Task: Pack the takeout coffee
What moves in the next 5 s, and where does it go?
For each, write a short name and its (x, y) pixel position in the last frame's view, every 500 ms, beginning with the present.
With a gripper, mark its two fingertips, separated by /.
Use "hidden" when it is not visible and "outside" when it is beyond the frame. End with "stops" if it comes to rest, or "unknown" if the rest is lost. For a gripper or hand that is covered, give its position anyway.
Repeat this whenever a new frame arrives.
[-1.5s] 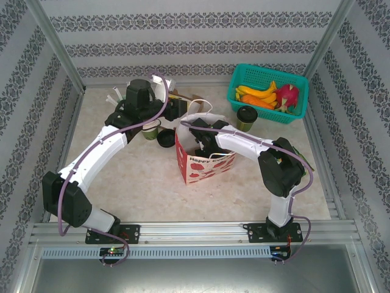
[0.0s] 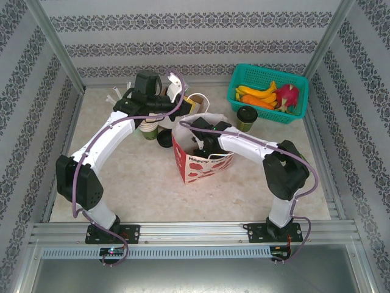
robot's right gripper: (200, 165)/(208, 163) (205, 167)/(205, 167) (203, 167)/(204, 167) (200, 165)/(204, 163) (189, 151)/(198, 148) (185, 145)/(200, 136) (187, 135)/(201, 116) (211, 121)/(224, 103) (212, 118)/(217, 104) (206, 126)/(206, 112) (206, 119)/(206, 117)

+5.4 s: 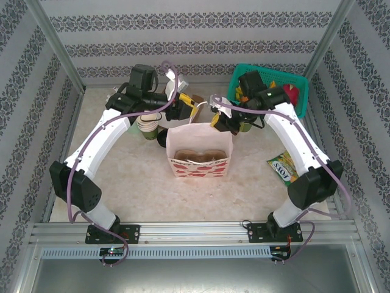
red and white paper bag: (200, 150) (204, 151) (210, 144) (205, 141) (200, 140) stops
brown pulp cup carrier: (200, 158) (205, 157) (206, 150) (201, 147) (197, 145) stops
robot's left gripper: (194, 104)/(197, 110) (163, 91)/(183, 96) (148, 96)/(171, 94) (146, 99)/(169, 97) (140, 116)/(162, 110) (153, 131)/(172, 123) (160, 125)/(179, 117) (157, 123)/(176, 114) (152, 121)/(171, 111) (148, 116)/(166, 107) (144, 114)/(164, 105)
robot's right gripper: (212, 127)/(212, 126) (223, 133)/(223, 133) (231, 132)/(232, 132) (221, 131)/(221, 131) (218, 130)/(218, 130) (217, 129)/(218, 129) (214, 128)/(218, 130) (212, 128)/(230, 130) (229, 112)/(251, 112) (244, 110)/(265, 115) (243, 109)/(263, 113)

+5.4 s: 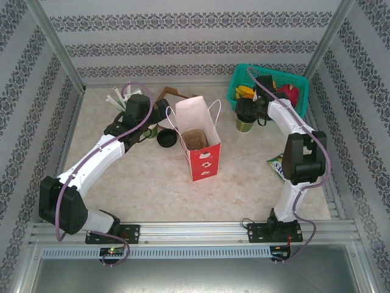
green coffee cup with black lid: (246, 119) (246, 120) (246, 121) (246, 132) (239, 144) (238, 157) (238, 161) stops
robot's left gripper: (145, 114)/(165, 105) (145, 115)/(165, 106) (145, 115)/(165, 107) (143, 115)/(163, 108) (142, 112)/(162, 106) (143, 112)/(164, 107) (143, 97)/(165, 93) (148, 105)/(169, 102) (149, 107)/(170, 105) (150, 108)/(170, 106) (150, 110)/(171, 108)
robot's right gripper: (241, 110)/(260, 114) (241, 112)/(259, 116) (242, 112)/(257, 117) (242, 125)/(256, 129) (234, 137)/(249, 140) (231, 152)/(248, 154) (232, 156)/(254, 159) (231, 154)/(253, 159) (230, 156)/(252, 160) (231, 159)/(253, 162) (231, 161)/(253, 162)

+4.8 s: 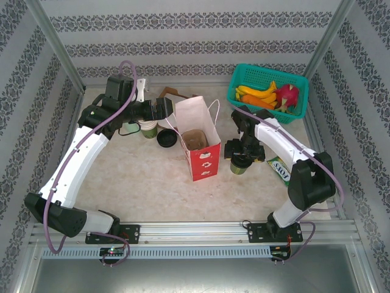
green coffee cup with black lid: (239, 162) (240, 162) (241, 162) (242, 162) (246, 160) (252, 155) (253, 146) (236, 134) (218, 135) (206, 132) (197, 126)
robot's left gripper: (150, 109)/(171, 107) (151, 111)/(172, 109) (151, 112)/(172, 111) (153, 113)/(174, 112) (156, 109)/(170, 109) (170, 115)/(171, 115) (172, 115)/(172, 115) (174, 117)/(174, 117) stops
robot's right gripper: (231, 159)/(253, 161) (231, 160)/(253, 161) (232, 161)/(253, 161) (234, 161)/(253, 161) (238, 159)/(257, 159) (245, 158)/(266, 158) (248, 147)/(270, 148) (231, 134)/(252, 132) (214, 138)/(234, 133) (194, 133)/(214, 128) (187, 128)/(209, 123)

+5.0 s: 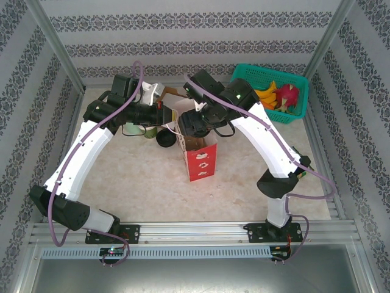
green coffee cup with black lid: (197, 126) (198, 127) (199, 131) (198, 137) (202, 137) (201, 136) (197, 136) (194, 136) (196, 138) (198, 139) (199, 141)
robot's left gripper: (175, 118)/(175, 118) (175, 118)/(175, 118) (175, 120)/(175, 120) (176, 121)/(176, 121) (168, 125)/(168, 125) (165, 131)/(165, 131) (171, 134)/(172, 134) (174, 133)/(175, 133) (165, 128)/(172, 131) (151, 103)/(167, 107) (164, 104)/(176, 109)
robot's right gripper: (187, 128)/(209, 123) (187, 129)/(208, 123) (191, 132)/(212, 127) (191, 140)/(213, 134) (195, 138)/(216, 133) (195, 139)/(216, 133) (187, 134)/(207, 129) (184, 138)/(205, 132) (188, 138)/(208, 131) (190, 141)/(207, 131) (191, 143)/(208, 133)

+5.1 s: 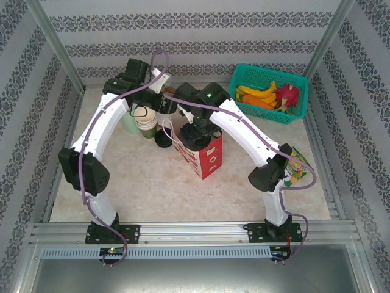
red and white paper bag: (196, 142) (197, 146) (198, 149) (195, 153) (187, 157) (185, 158) (185, 159) (184, 158) (183, 157) stops
brown pulp cup carrier: (196, 144) (196, 148) (196, 151) (192, 155) (184, 158) (182, 159) (182, 159) (181, 158) stops
green coffee cup with black lid: (199, 141) (199, 145) (199, 148) (199, 154) (197, 162) (194, 164) stops
robot's left gripper: (166, 103)/(177, 108) (176, 107)/(176, 108) (176, 112)/(176, 112) (170, 126)/(170, 126) (158, 131)/(159, 131) (155, 131)/(156, 131) stops
robot's right gripper: (191, 143)/(208, 133) (193, 144)/(211, 135) (193, 151)/(211, 141) (189, 159)/(207, 148) (191, 168)/(208, 156) (189, 171)/(205, 158) (189, 173)/(204, 160) (189, 173)/(204, 160) (189, 172)/(204, 159) (189, 171)/(204, 158) (191, 168)/(206, 155)

